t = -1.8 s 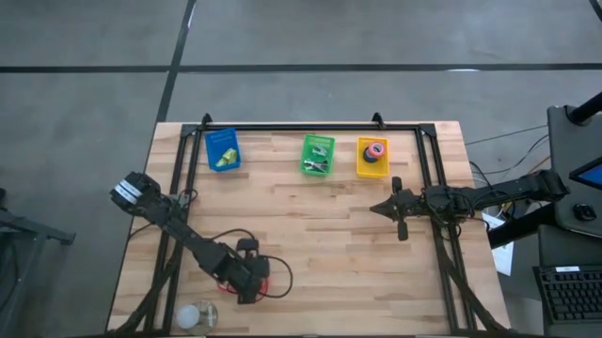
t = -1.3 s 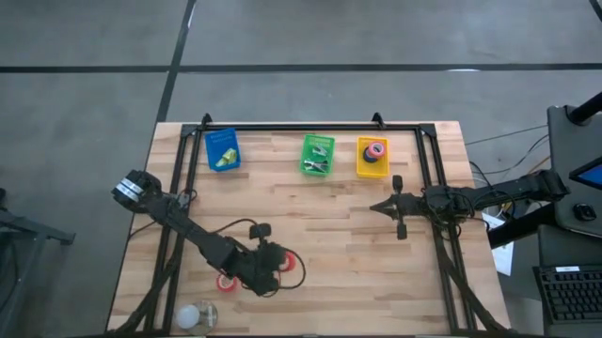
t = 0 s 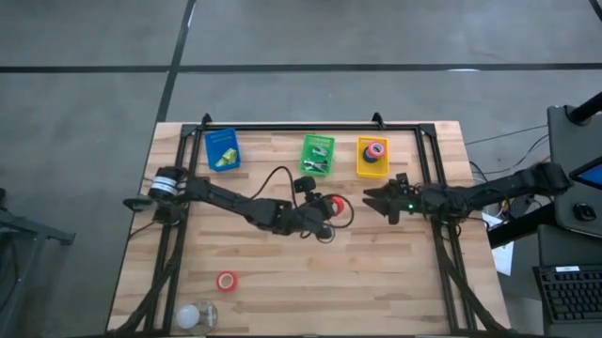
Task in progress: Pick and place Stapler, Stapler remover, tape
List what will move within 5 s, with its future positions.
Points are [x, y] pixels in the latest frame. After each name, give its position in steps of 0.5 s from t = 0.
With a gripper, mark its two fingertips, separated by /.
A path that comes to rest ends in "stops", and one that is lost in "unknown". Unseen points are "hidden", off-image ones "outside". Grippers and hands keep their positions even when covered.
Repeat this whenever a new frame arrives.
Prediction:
red tape roll: [334, 205] [336, 202] [339, 199] [340, 195] [348, 183] [372, 164] [379, 162] [379, 164] stops
robot's left gripper: [331, 193]/[332, 196] [335, 186]/[336, 189] [334, 185]/[335, 188] [334, 184]/[336, 190] [328, 192]/[332, 201] [302, 213]/[305, 223] [277, 232]/[279, 241] [248, 238]/[249, 248] [223, 256]/[224, 266] [225, 269]/[227, 279] [227, 271]/[229, 281]
robot's right gripper: [363, 199]/[364, 192] [344, 203]/[348, 192] [338, 205]/[341, 196] [341, 199]/[342, 196] [348, 189]/[350, 186] [373, 170]/[377, 167] [379, 165]/[384, 163] [374, 167]/[385, 162] [365, 164]/[377, 156] [362, 165]/[373, 157] [360, 168]/[371, 159]

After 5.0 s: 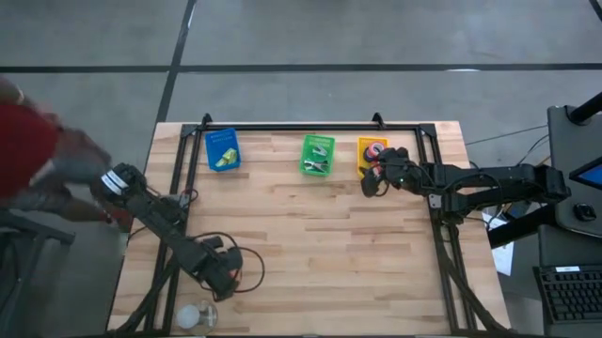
red tape roll: [230, 278] [245, 276] [271, 245] [298, 214] [298, 211] [300, 210] [313, 197] [326, 184] hidden hidden hidden
robot's left gripper: [227, 271]/[229, 281] [243, 270]/[244, 272] [270, 227]/[272, 230] [291, 206]/[292, 208] [292, 203]/[294, 206] [293, 202]/[295, 205] [292, 199]/[297, 206] [290, 200]/[298, 211] [290, 201]/[298, 211] [290, 201]/[298, 211] [311, 216]/[311, 216]
robot's right gripper: [360, 168]/[371, 159] [352, 179]/[359, 169] [342, 211]/[344, 199] [317, 222]/[321, 208] [300, 214]/[306, 200] [301, 213]/[305, 203] [306, 206]/[309, 201] [346, 174]/[351, 170] [365, 162]/[370, 158] [363, 164]/[373, 158] [341, 185]/[342, 184]

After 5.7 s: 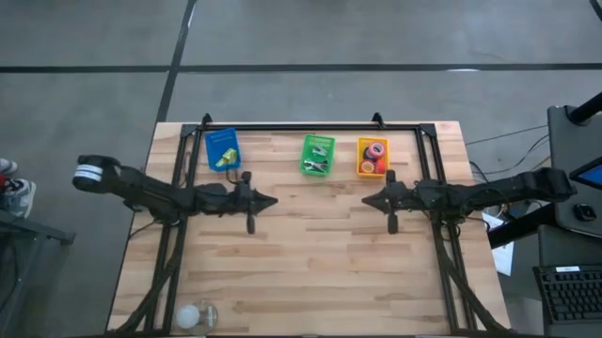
robot's left gripper: [279, 199]/[279, 200] [254, 198]/[254, 198] [246, 200]/[246, 201] [243, 205]/[243, 205] stops
robot's right gripper: [360, 201]/[360, 201] [369, 202]/[369, 202] [375, 205]/[375, 205] [381, 209]/[381, 209] stops

